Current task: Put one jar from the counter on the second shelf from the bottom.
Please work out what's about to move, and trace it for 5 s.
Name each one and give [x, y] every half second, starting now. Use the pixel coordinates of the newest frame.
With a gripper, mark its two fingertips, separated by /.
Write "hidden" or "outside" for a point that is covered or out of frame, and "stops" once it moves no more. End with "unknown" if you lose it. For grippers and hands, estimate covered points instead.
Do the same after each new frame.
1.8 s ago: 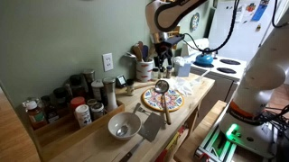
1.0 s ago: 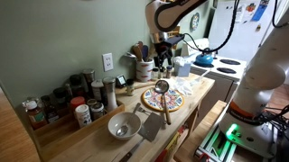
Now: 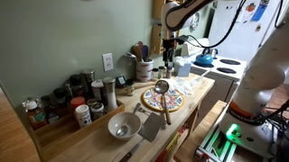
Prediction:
small glass spice jar with black lid: [155, 74] [155, 74] [155, 74] [155, 74] [155, 74] [155, 74] [155, 74] [155, 74] [155, 74] [156, 72] [160, 65]
gripper: [170, 62]/[167, 66] [173, 61]/[171, 64] [173, 61]/[171, 64] [167, 62]/[165, 65] [162, 67]/[159, 69] [160, 69]/[157, 72] [159, 68]/[156, 71] [158, 69]/[155, 72] [156, 71]/[154, 74] [156, 71]/[155, 73] [161, 62]/[160, 64]

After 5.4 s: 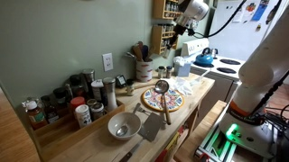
small glass spice jar with black lid: [167, 52] [176, 34] [178, 26] [178, 26] [179, 25] [177, 25] [176, 25] stops
gripper: [169, 49]/[168, 49] [178, 32]/[177, 32] [183, 22]/[180, 23] [183, 23]/[180, 23] [184, 21]/[181, 22] [182, 21]/[179, 22] [180, 24]/[177, 24] [179, 25]/[176, 26] [179, 24]/[176, 25] [182, 25]/[177, 26] [184, 29]/[181, 29]

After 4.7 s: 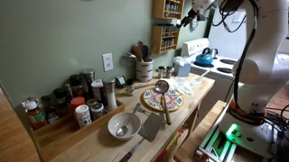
gripper: [184, 27]/[180, 27] [183, 30]/[180, 30] [179, 30]/[178, 30] [177, 28]/[177, 28] [177, 27]/[177, 27] [179, 26]/[179, 26] [178, 26]/[178, 26] [178, 26]/[178, 26] [178, 27]/[178, 27] [177, 27]/[177, 27] [175, 29]/[175, 29]

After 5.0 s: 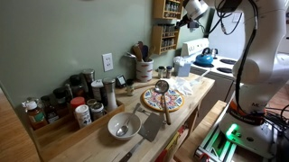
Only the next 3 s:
gripper: [175, 29]/[175, 29] [174, 30]/[174, 30] [174, 31]/[174, 31] [174, 31]/[174, 31] [176, 29]/[176, 29] [178, 27]/[178, 27] [187, 26]/[187, 26]

